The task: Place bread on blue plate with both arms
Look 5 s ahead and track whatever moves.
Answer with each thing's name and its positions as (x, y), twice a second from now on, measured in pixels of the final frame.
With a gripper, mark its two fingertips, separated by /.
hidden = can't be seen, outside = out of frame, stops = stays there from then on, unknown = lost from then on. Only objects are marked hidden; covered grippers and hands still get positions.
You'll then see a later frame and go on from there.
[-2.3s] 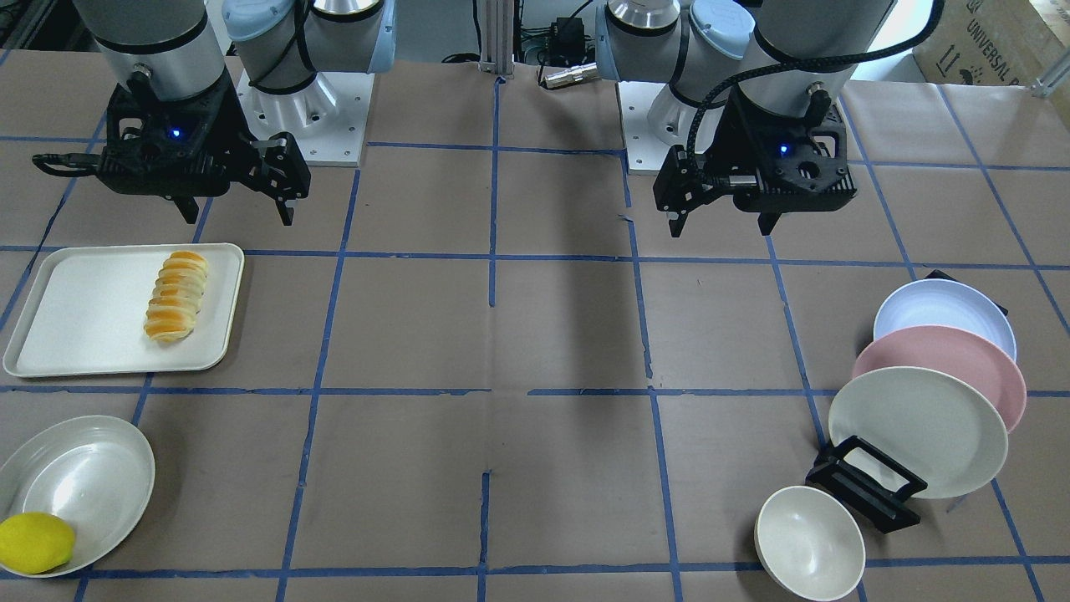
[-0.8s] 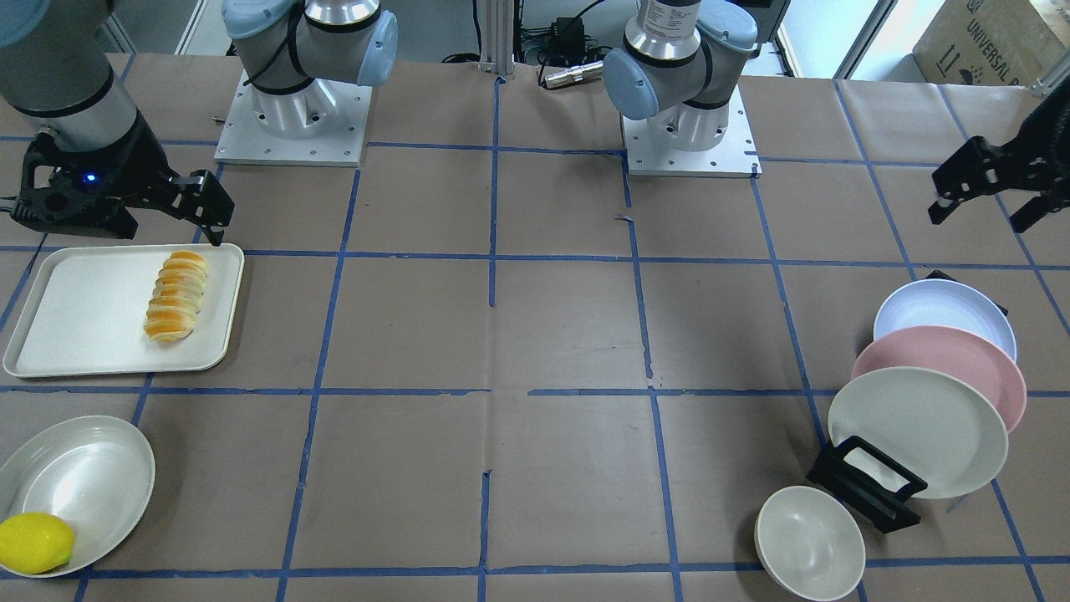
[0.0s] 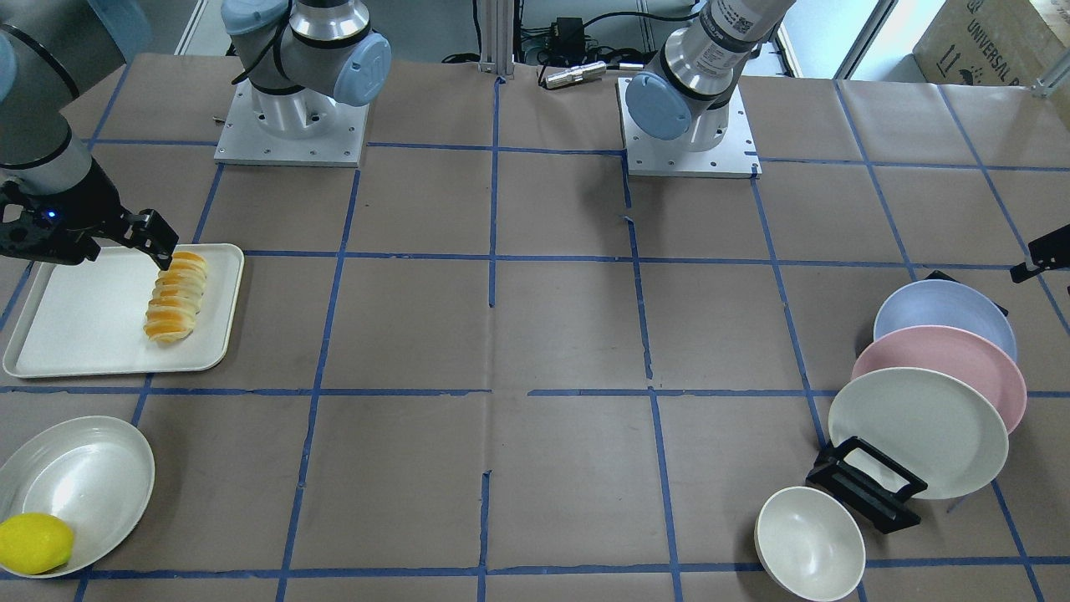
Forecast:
bread loaf: (176, 294) (176, 294) (176, 294) (176, 294) (176, 294) (176, 294) (176, 294) (163, 288) (146, 279) (126, 264) (98, 234)
blue plate: (945, 328) (945, 328) (945, 328) (946, 325) (947, 321) (962, 290) (984, 245) (905, 243) (789, 258) (678, 283) (582, 336)
robot's left gripper: (1068, 292)/(1017, 276) (1056, 345)/(1010, 326) (1033, 364)/(993, 345) (1019, 363)/(990, 349) (1003, 356)/(1001, 355) (1034, 331)/(1032, 330) (1062, 272)/(1060, 271) (1068, 233)/(1066, 231) (947, 267)/(943, 265) (731, 313)/(727, 310) (598, 369)/(594, 367)
robot's right gripper: (166, 265)/(99, 255) (170, 291)/(106, 283) (191, 309)/(130, 301) (207, 304)/(149, 297) (209, 302)/(152, 295) (207, 300)/(153, 295) (200, 300)/(166, 298) (188, 301)/(175, 300) (164, 294)/(153, 293) (141, 272)/(129, 271) (99, 237)/(86, 235)

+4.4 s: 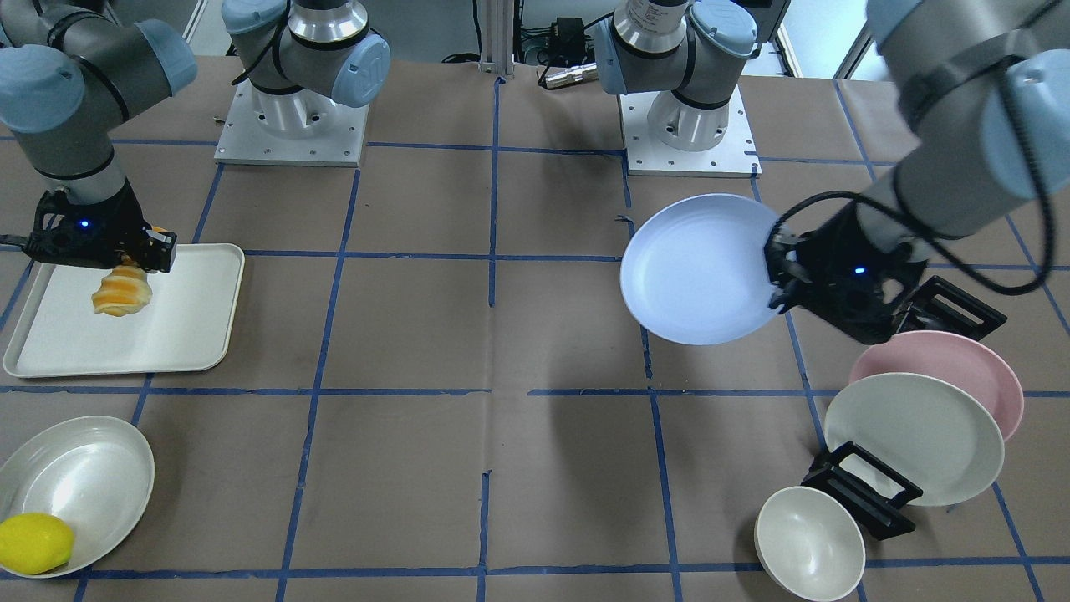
bread loaf: (134, 273) (105, 242) (77, 211) (116, 217) (188, 237) (329, 280) (382, 325) (435, 370) (471, 398) (480, 398) (489, 398)
blue plate: (704, 269) (608, 321) (512, 373) (497, 385) stops
robot's left gripper: (789, 301)/(786, 299) (619, 353)/(615, 351) (568, 393)/(563, 391) (564, 402)/(548, 395) (676, 380)/(613, 363) (755, 288)/(673, 274) (759, 257)/(675, 245) stops
robot's right gripper: (148, 280)/(136, 279) (111, 247)/(98, 245) (90, 221)/(76, 218) (121, 220)/(107, 217) (209, 244)/(194, 242) (343, 286)/(329, 285) (414, 350)/(401, 350) (457, 389)/(446, 388) (482, 402)/(471, 402) (495, 408)/(485, 408) (500, 400)/(489, 401)

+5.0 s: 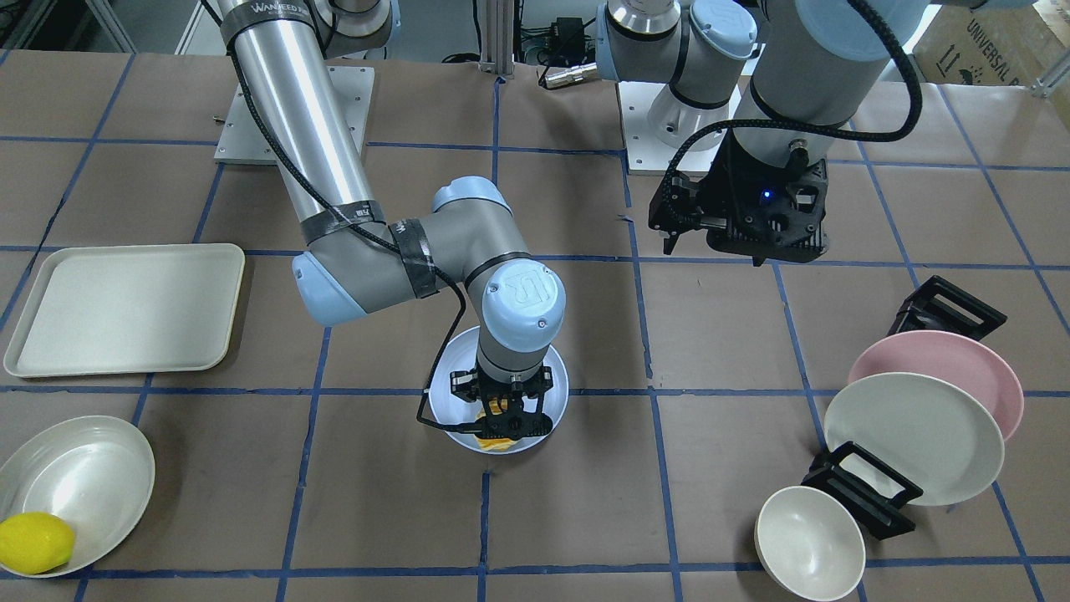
robot's right gripper: (500, 399)/(490, 400) (501, 396)/(488, 396) (522, 392)/(466, 395) (519, 391)/(456, 393) (454, 387)/(375, 381) (292, 386)/(188, 381) (213, 338)/(101, 338) (244, 269)/(142, 270) (271, 214)/(181, 213) (283, 187)/(195, 186) (286, 184)/(197, 184)

